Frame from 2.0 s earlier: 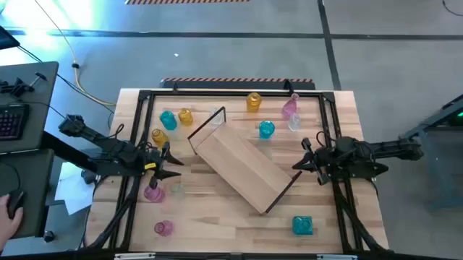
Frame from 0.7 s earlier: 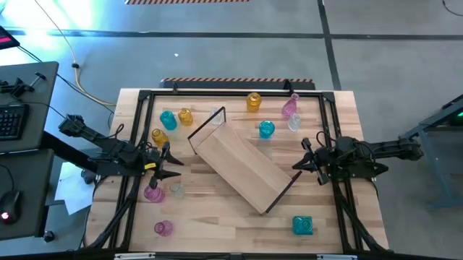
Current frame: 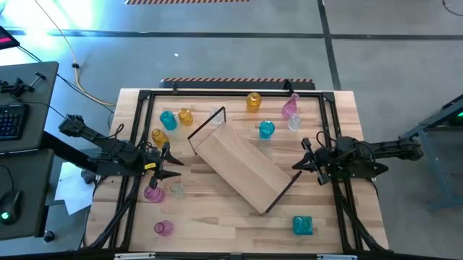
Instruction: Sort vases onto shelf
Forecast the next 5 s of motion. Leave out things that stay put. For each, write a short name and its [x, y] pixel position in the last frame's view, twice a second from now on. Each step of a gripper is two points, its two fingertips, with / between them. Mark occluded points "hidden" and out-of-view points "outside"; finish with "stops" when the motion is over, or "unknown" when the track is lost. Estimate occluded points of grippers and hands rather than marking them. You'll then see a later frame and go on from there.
robot's left gripper: [184, 167]/[181, 176] [184, 167]/[181, 176] [184, 164]/[181, 173] [173, 134]/[173, 144] [162, 114]/[166, 122] [157, 106]/[161, 114] [144, 92]/[151, 99] [133, 81]/[143, 87] [178, 118]/[182, 128] [172, 97]/[178, 104] [154, 110]/[161, 115]
robot's right gripper: [292, 168]/[292, 168] [292, 168]/[292, 168] [292, 168]/[292, 168] [292, 168]/[292, 168] [292, 168]/[292, 168] [292, 167]/[292, 167] [292, 167]/[292, 167] [289, 155]/[289, 155] stops

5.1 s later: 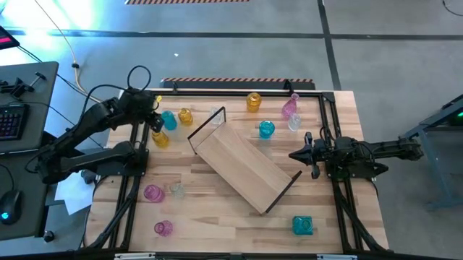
amber glass vase: [160, 138] [160, 138] [160, 138] [160, 138] [160, 138] [160, 138] [160, 138] [161, 138] [162, 136] [165, 129] [168, 122]
robot's left gripper: [154, 110]/[161, 114] [152, 115]/[158, 121] [150, 118]/[156, 123] [147, 121]/[153, 126] [148, 124]/[153, 130] [150, 126]/[156, 131] [153, 130]/[158, 135] [155, 131]/[157, 133] [156, 132]/[156, 133] [155, 127]/[155, 128] [154, 121]/[154, 122]
robot's right gripper: [289, 156]/[289, 156] [289, 158]/[289, 158] [294, 146]/[294, 146] [299, 140]/[299, 140] [285, 142]/[284, 134] [283, 145]/[282, 136] stops

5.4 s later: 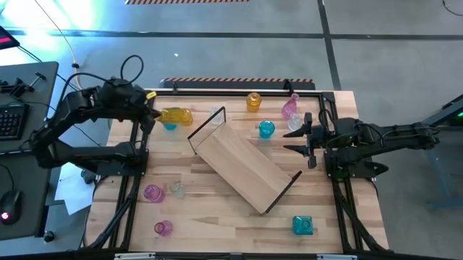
amber glass vase: [171, 116] [191, 122] [213, 130] [228, 138] [217, 141] [208, 144] [206, 145] stops
robot's left gripper: [160, 113]/[160, 114] [191, 120]/[191, 120] [217, 130]/[217, 130] [226, 134]/[226, 134] [217, 134]/[217, 134] [204, 141]/[204, 141] [202, 139]/[203, 140] [204, 141]/[204, 142] [204, 139]/[205, 143] [206, 135]/[208, 140] [207, 113]/[209, 119]
robot's right gripper: [283, 146]/[282, 137] [283, 146]/[282, 137] [283, 147]/[282, 138] [274, 149]/[274, 141] [270, 152]/[270, 144] stops

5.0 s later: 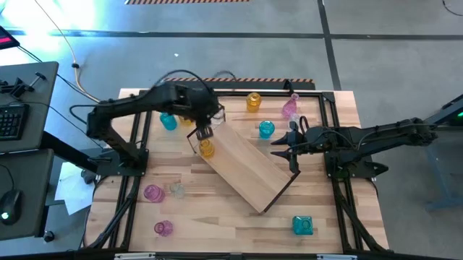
teal glass vase: [168, 120] [168, 120] [168, 120] [168, 120] [168, 120] [169, 121] [169, 121] [167, 122] [165, 119] [170, 105] [194, 105]
robot's left gripper: [207, 113]/[209, 119] [174, 93]/[178, 97] [159, 106]/[163, 110] [159, 108]/[163, 111] [161, 110]/[165, 112] [163, 112]/[167, 114] [165, 114]/[166, 115] [164, 115]/[164, 115] [159, 114]/[159, 115] [159, 103]/[159, 103] [178, 98]/[178, 98]

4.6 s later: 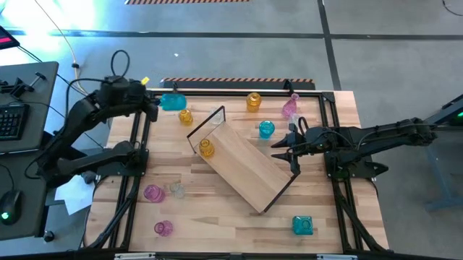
teal glass vase: [171, 102] [200, 108] [223, 122] [231, 135] [228, 152] [224, 161] [222, 162] stops
robot's left gripper: [161, 100]/[161, 101] [185, 101]/[185, 102] [216, 117]/[216, 118] [227, 128]/[227, 129] [224, 145]/[224, 145] [218, 153]/[218, 153] [221, 157]/[221, 158] [218, 155]/[218, 156] [218, 154]/[219, 157] [222, 150]/[223, 155] [224, 124]/[225, 129]

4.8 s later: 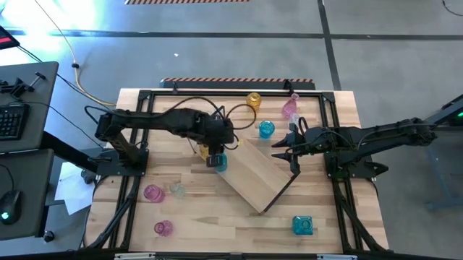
robot's left gripper: [224, 142]/[224, 147] [206, 102]/[209, 108] [186, 108]/[189, 112] [179, 107]/[183, 111] [185, 120]/[188, 124] [185, 120]/[188, 125] [186, 120]/[189, 124] [190, 115]/[193, 120] [191, 116]/[194, 121] [196, 121]/[198, 126] [194, 119]/[196, 124]
robot's right gripper: [271, 155]/[271, 147] [270, 141]/[272, 134] [271, 109]/[276, 103] [281, 96]/[286, 92] [283, 96]/[288, 93] [284, 98]/[290, 94] [284, 98]/[289, 94] [284, 98]/[289, 94] [288, 100]/[294, 97] stops

